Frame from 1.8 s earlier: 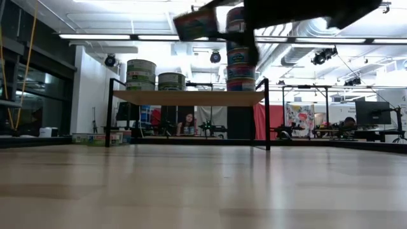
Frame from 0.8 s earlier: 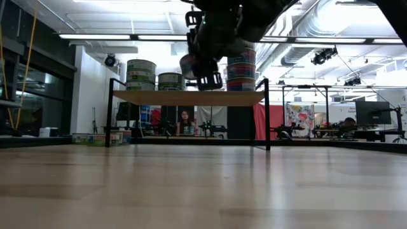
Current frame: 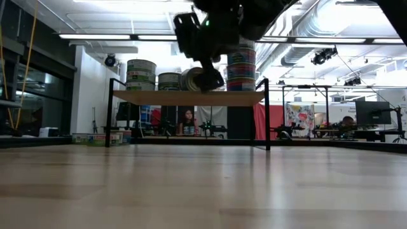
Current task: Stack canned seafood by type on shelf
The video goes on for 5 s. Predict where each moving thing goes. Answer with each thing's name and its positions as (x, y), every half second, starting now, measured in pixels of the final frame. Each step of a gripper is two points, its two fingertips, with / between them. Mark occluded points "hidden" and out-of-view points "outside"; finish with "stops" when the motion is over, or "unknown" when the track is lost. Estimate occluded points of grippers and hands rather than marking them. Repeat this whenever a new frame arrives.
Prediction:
red and blue seafood can: (193, 80) (192, 80) (190, 80) (187, 79) (185, 79) (185, 79) (186, 79) (186, 79) (186, 79) (188, 79) (190, 78)
robot's left gripper: outside outside (188, 47)/(188, 47) (193, 55)/(193, 55) (173, 38)/(173, 38) (167, 46)/(167, 46) (179, 59)/(179, 59) (179, 59)/(179, 59) (180, 62)/(180, 62) (182, 67)/(182, 67) (185, 65)/(185, 65)
robot's right gripper: (183, 52)/(193, 78) outside outside outside outside/(220, 23) (184, 31)/(206, 51) (203, 79)/(205, 79) (205, 83)/(205, 83) (200, 85)/(200, 85) stops

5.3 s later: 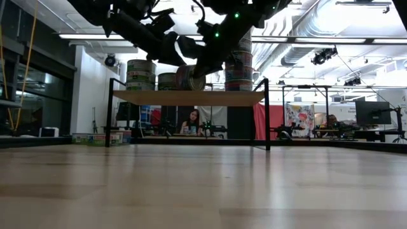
red and blue seafood can: (191, 78) (191, 80) (192, 82) (192, 83) (192, 83) (193, 83) (200, 84) (205, 85) stops
robot's left gripper: (186, 64)/(186, 64) (190, 60)/(190, 60) (191, 59)/(191, 59) (194, 56)/(194, 56) (168, 58)/(168, 58) (180, 79)/(180, 79) (189, 79)/(189, 79) (197, 77)/(197, 77) (149, 43)/(149, 43) (97, 86)/(97, 86) (91, 101)/(91, 101)
robot's right gripper: (195, 77)/(195, 77) (194, 76)/(194, 76) (204, 82)/(204, 82) (213, 82)/(213, 82) (235, 41)/(235, 41) (247, 14)/(247, 14) (246, 10)/(246, 10) stops

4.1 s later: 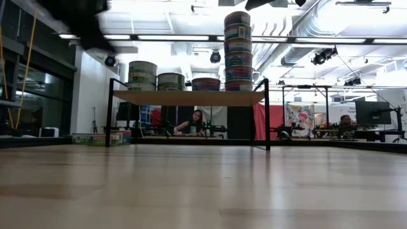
red and blue seafood can: (206, 85) (206, 85) (206, 85) (206, 85) (206, 85) (206, 85) (210, 85) (211, 85) (221, 85) stops
green tuna can: (104, 140) (104, 140) (104, 140) (104, 140) (104, 140) (104, 140) (104, 140) (99, 141) (105, 142) (97, 147) (106, 149)
wooden shelf with black frame: (188, 109) (188, 109) (188, 109) (188, 109) (188, 109) (188, 109) (193, 109) (195, 109) (205, 109) stops
robot's left gripper: (120, 55)/(120, 55) (96, 91)/(96, 91) (90, 105)/(90, 105) (96, 116)/(96, 116) (100, 123)/(100, 123) (99, 134)/(99, 134) (95, 139)/(95, 139) (89, 140)/(89, 140) (94, 140)/(94, 140) (86, 137)/(86, 137) (166, 119)/(166, 119)
robot's right gripper: (246, 9)/(246, 9) (246, 11)/(246, 11) (245, 10)/(245, 10) (243, 9)/(243, 9) (242, 7)/(242, 7) (242, 7)/(242, 7) (242, 7)/(242, 7) (241, 7)/(241, 7) (241, 4)/(241, 4) outside (250, 34)/(250, 34)

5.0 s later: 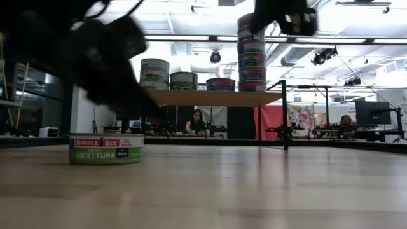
green tuna can: (106, 149) (106, 149) (106, 149) (105, 149) (105, 143) (104, 127) (120, 128) (137, 129) (143, 129) (151, 108) (157, 39)
robot's left gripper: (166, 119)/(166, 119) (142, 50)/(142, 50) (78, 101)/(78, 101) (86, 123)/(86, 123) (72, 140)/(72, 140) (96, 138)/(96, 138) (82, 118)/(82, 118) (62, 105)/(62, 105) (72, 104)/(72, 104) (85, 102)/(85, 102) (110, 92)/(110, 92)
robot's right gripper: (250, 34)/(250, 34) (338, 71)/(338, 71) (244, 90)/(244, 90) (185, 141)/(185, 141) (138, 139)/(138, 139) (117, 85)/(117, 85) (137, 66)/(137, 66) (140, 66)/(133, 71) (155, 118)/(143, 114) (153, 104)/(149, 104) (155, 14)/(156, 13)

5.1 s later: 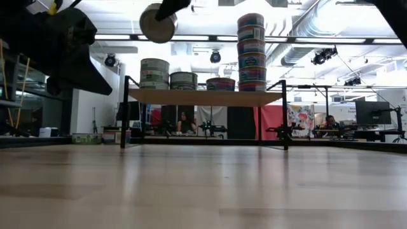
green tuna can: (158, 24) (157, 36) (155, 48) (155, 54) stops
robot's left gripper: (110, 93)/(110, 93) (111, 92)/(111, 92) (111, 92)/(111, 92) (112, 91)/(112, 91) (126, 55)/(126, 55) (114, 24)/(114, 24) outside outside outside (151, 127)/(151, 127) (123, 66)/(123, 66)
robot's right gripper: (159, 18)/(161, 15) (157, 39)/(158, 35) (153, 53)/(156, 45) (153, 48)/(157, 40) (154, 42)/(159, 35) (179, 12)/(183, 16) (251, 72)/(251, 73) (284, 89)/(284, 89) (325, 58)/(325, 58) (317, 50)/(317, 50) (279, 44)/(279, 44)

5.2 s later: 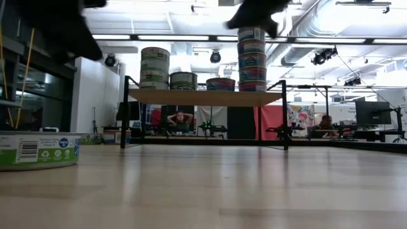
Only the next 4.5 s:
green tuna can: (33, 151) (33, 151) (33, 151) (33, 151) (33, 151) (33, 151) (33, 151) (33, 151) (97, 150) (161, 149)
robot's left gripper: (102, 60)/(102, 60) (127, 26)/(127, 26) (178, 16)/(178, 16) (192, 60)/(192, 60) (189, 66)/(189, 66) (201, 46)/(201, 46) (131, 12)/(131, 12) (1, 95)/(1, 95) (45, 140)/(45, 140) (169, 123)/(169, 123)
robot's right gripper: (226, 29)/(226, 29) (184, 24)/(184, 24) (222, 10)/(222, 10) outside outside outside outside (201, 90)/(201, 90) (211, 101)/(211, 101) (218, 103)/(218, 103)

